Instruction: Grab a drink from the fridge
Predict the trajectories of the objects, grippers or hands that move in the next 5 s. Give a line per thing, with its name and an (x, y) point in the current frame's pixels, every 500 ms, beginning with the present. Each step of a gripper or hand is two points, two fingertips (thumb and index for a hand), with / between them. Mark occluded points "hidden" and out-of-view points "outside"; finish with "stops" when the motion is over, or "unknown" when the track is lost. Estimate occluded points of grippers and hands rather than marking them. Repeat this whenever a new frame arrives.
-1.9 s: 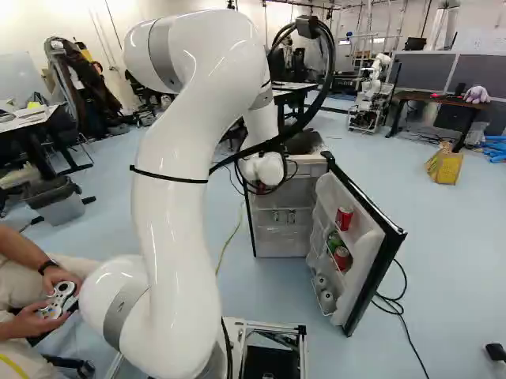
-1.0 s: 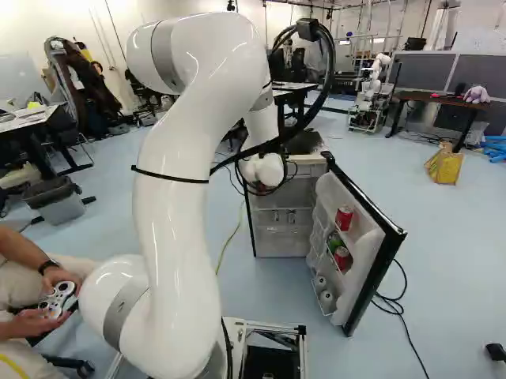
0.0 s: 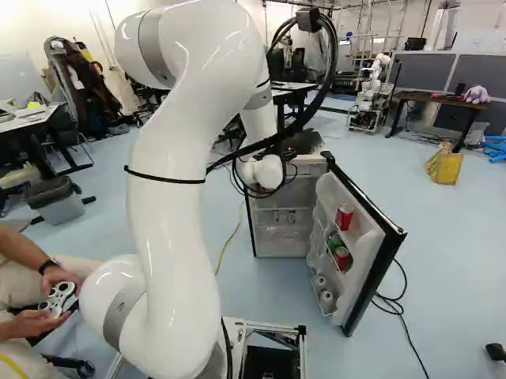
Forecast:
hand on the left: (48, 313)/(70, 313) (49, 311)/(68, 313) (47, 305)/(67, 314) stops
robot's right gripper: (262, 150)/(290, 151) (261, 153)/(289, 154) (258, 150)/(288, 151) (257, 149)/(288, 149) (258, 154)/(290, 155) (263, 157)/(296, 159) (271, 149)/(306, 151) (287, 145)/(323, 148) (304, 144)/(342, 149) (322, 146)/(361, 153) (338, 148)/(379, 159)

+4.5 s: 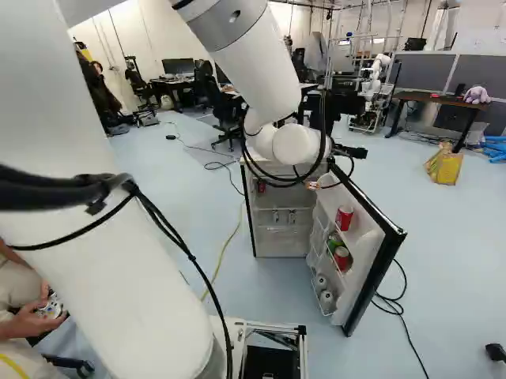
black mini fridge door: (352, 242) (352, 242) (352, 242) (352, 242) (352, 242) (351, 242) (350, 242) (343, 243) (338, 244) stops
robot's right gripper: (322, 146)/(361, 153) (338, 148)/(379, 159) (353, 157)/(394, 171) (364, 171)/(405, 189) (370, 181)/(409, 202) (366, 186)/(402, 207) (358, 186)/(388, 210) (359, 183)/(385, 208) (368, 183)/(394, 208) (366, 190)/(391, 215) (365, 192)/(390, 218)

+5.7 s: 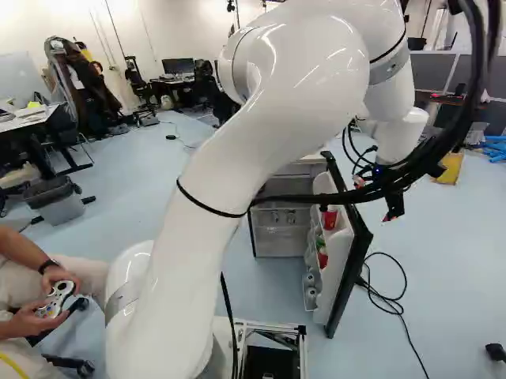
black mini fridge door: (336, 244) (336, 244) (325, 243) (315, 242) (305, 240) (299, 236) (295, 233) (294, 231) (293, 229) (292, 227) (290, 225)
robot's right gripper: (362, 196)/(387, 223) (358, 199)/(382, 226) (352, 201)/(376, 229) (344, 204)/(369, 233) (335, 207)/(359, 236) (325, 209)/(349, 239) (314, 211)/(337, 240) (302, 210)/(326, 238) (291, 209)/(316, 235) (281, 207)/(307, 230) (270, 204)/(297, 225)

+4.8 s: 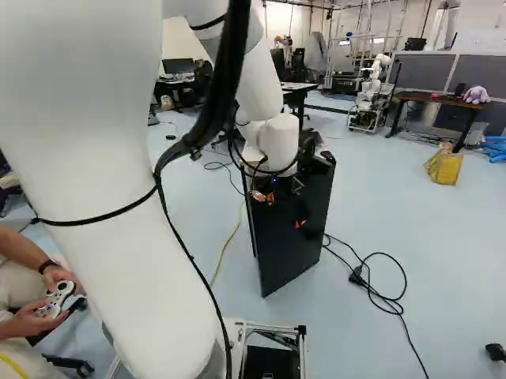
black mini fridge door: (291, 226) (290, 223) (289, 220) (288, 218) (288, 216) (288, 214) stops
hand on the right: (53, 290)/(77, 291) (54, 290)/(77, 291) (54, 290)/(77, 291) (54, 290)/(77, 291) (53, 290)/(77, 291) (53, 291)/(77, 291) (51, 291)/(77, 291) (48, 292)/(77, 291) (43, 294)/(77, 291) stops
robot's right gripper: (274, 206)/(301, 227) (265, 201)/(292, 220) (259, 196)/(286, 212) (254, 190)/(281, 204) (250, 185)/(277, 197) (249, 180)/(275, 191) (249, 176)/(275, 186) (249, 172)/(274, 183) stops

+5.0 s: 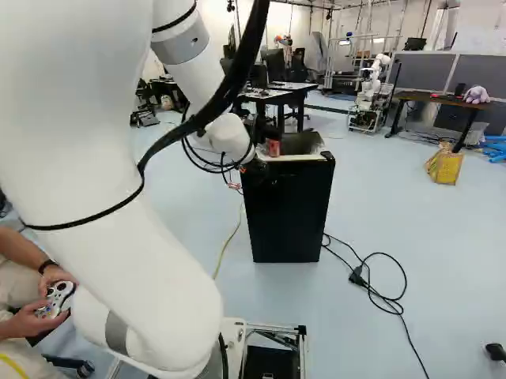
hand on the left: (48, 302)/(68, 313) (44, 304)/(66, 316) (37, 307)/(64, 319) (40, 305)/(65, 316) (49, 300)/(69, 312) stops
robot's right gripper: (247, 172)/(275, 182) (247, 164)/(277, 173) (247, 156)/(279, 163) (243, 152)/(276, 156) (239, 148)/(271, 150) (241, 154)/(273, 157) (245, 158)/(276, 161) (245, 156)/(277, 159) (247, 155)/(278, 158) (249, 153)/(280, 157) (252, 152)/(282, 155)

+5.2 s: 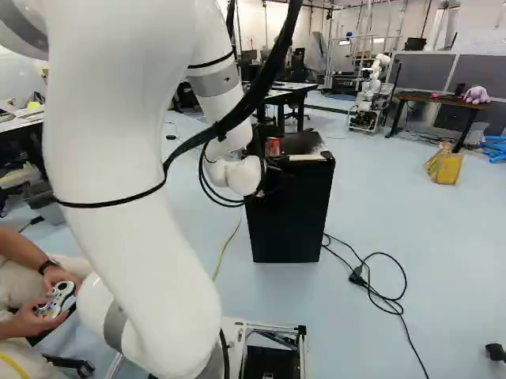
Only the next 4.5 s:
hand on the left: (51, 299)/(68, 312) (49, 300)/(68, 312) (50, 300)/(68, 312) (49, 300)/(68, 312) (50, 300)/(68, 312) (50, 300)/(68, 312) (48, 303)/(68, 312) (46, 306)/(68, 312) (45, 310)/(68, 312) (45, 312)/(68, 312)
robot's right gripper: (253, 151)/(284, 155) (256, 151)/(286, 154) (258, 152)/(287, 155) (258, 151)/(287, 154) (258, 149)/(287, 152) (259, 148)/(287, 150) (259, 146)/(287, 149) (261, 145)/(289, 147) stops

